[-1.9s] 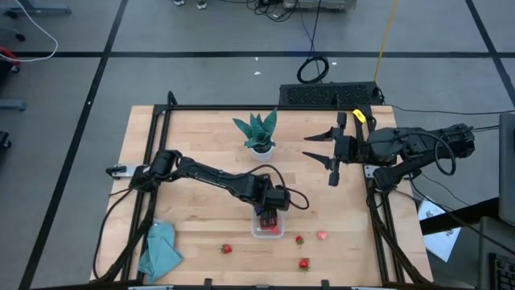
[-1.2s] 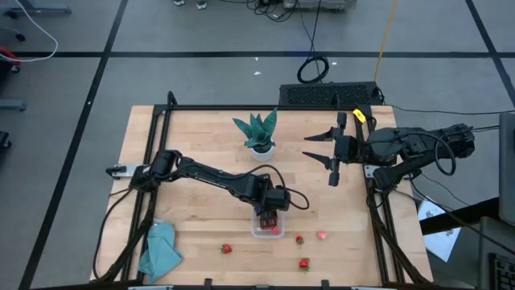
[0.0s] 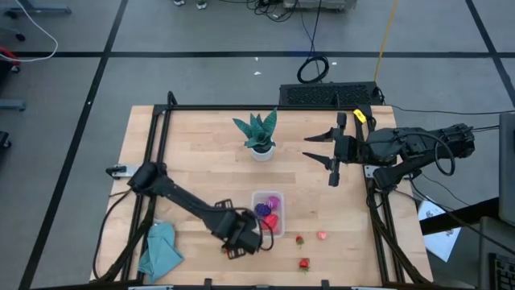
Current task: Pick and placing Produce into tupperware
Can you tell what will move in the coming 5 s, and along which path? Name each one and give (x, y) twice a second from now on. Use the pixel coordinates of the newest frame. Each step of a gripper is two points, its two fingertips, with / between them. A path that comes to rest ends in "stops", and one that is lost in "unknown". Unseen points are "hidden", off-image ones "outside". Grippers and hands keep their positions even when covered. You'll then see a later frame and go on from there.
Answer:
robot's left gripper: (230, 221)/(235, 239) (232, 240)/(235, 260) (224, 240)/(229, 259) (224, 240)/(227, 258) (223, 237)/(227, 254) (226, 238)/(230, 255) (226, 237)/(230, 255) (224, 236)/(228, 254) (225, 239)/(228, 252) stops

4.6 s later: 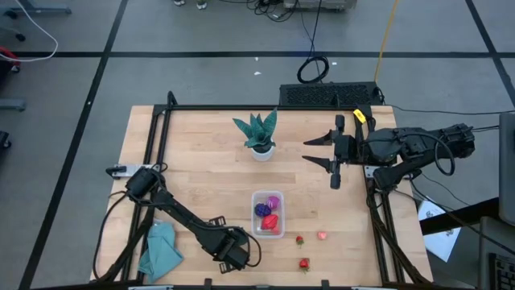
robot's left gripper: (226, 242)/(228, 250) (226, 242)/(228, 250) (229, 237)/(231, 245) (255, 220)/(255, 229) (265, 198)/(266, 207) stops
robot's right gripper: (302, 156)/(304, 144) (302, 156)/(304, 144) (302, 155)/(304, 143) (302, 144)/(305, 132) stops

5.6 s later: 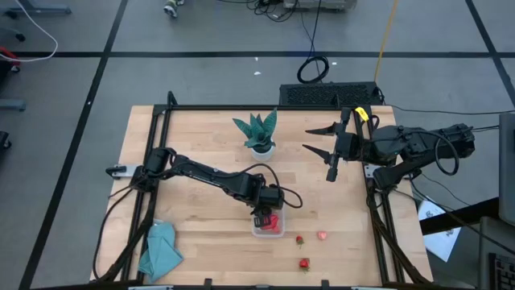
robot's left gripper: (266, 199)/(267, 207) (266, 200)/(267, 208) (266, 197)/(268, 210) (255, 192)/(257, 206) (236, 202)/(237, 215) (225, 194)/(227, 206) (206, 180)/(212, 192) stops
robot's right gripper: (303, 144)/(306, 132) (303, 144)/(306, 132) (303, 144)/(306, 132) (303, 145)/(306, 133) (310, 181)/(309, 170) (320, 214)/(318, 205) (328, 230)/(328, 222) (329, 234)/(328, 225) (324, 236)/(324, 227) stops

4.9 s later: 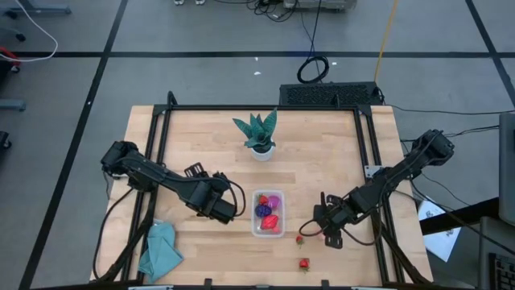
robot's left gripper: (206, 179)/(212, 191) (206, 179)/(212, 191) (206, 179)/(212, 191) (206, 180)/(212, 191) (206, 180)/(212, 191) (206, 180)/(212, 191) (206, 180)/(212, 191) (206, 179)/(212, 191) (206, 179)/(211, 191) (207, 173)/(211, 185) (195, 158)/(200, 171)
robot's right gripper: (323, 234)/(324, 224) (322, 238)/(322, 228) (323, 238)/(324, 229) (323, 239)/(324, 229) (323, 239)/(324, 229) (323, 238)/(324, 229) (324, 236)/(324, 231) (325, 237)/(325, 232) (320, 231)/(320, 225) (298, 220)/(298, 214) (278, 214)/(277, 208)

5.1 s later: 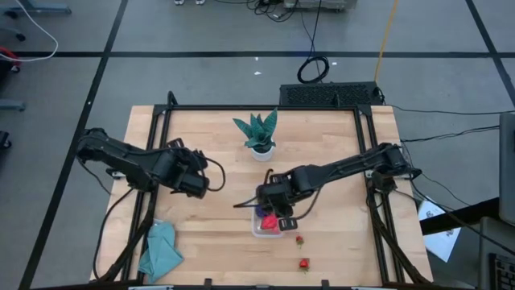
robot's right gripper: (276, 212)/(275, 206) (269, 214)/(268, 208) (270, 215)/(270, 210) (271, 216)/(270, 211) (271, 217)/(269, 210) (271, 215)/(269, 207) (291, 227)/(290, 218) (300, 241)/(299, 231) (300, 248)/(299, 239) stops

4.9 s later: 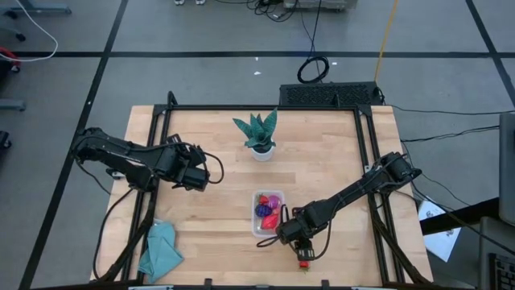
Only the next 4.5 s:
robot's right gripper: (299, 246)/(298, 237) (301, 246)/(300, 237) (302, 246)/(302, 237) (302, 245)/(302, 238) (302, 244)/(301, 239) (302, 243)/(301, 238) (294, 242)/(293, 237) (282, 235)/(281, 231) (273, 232)/(272, 228) (267, 227)/(266, 222)

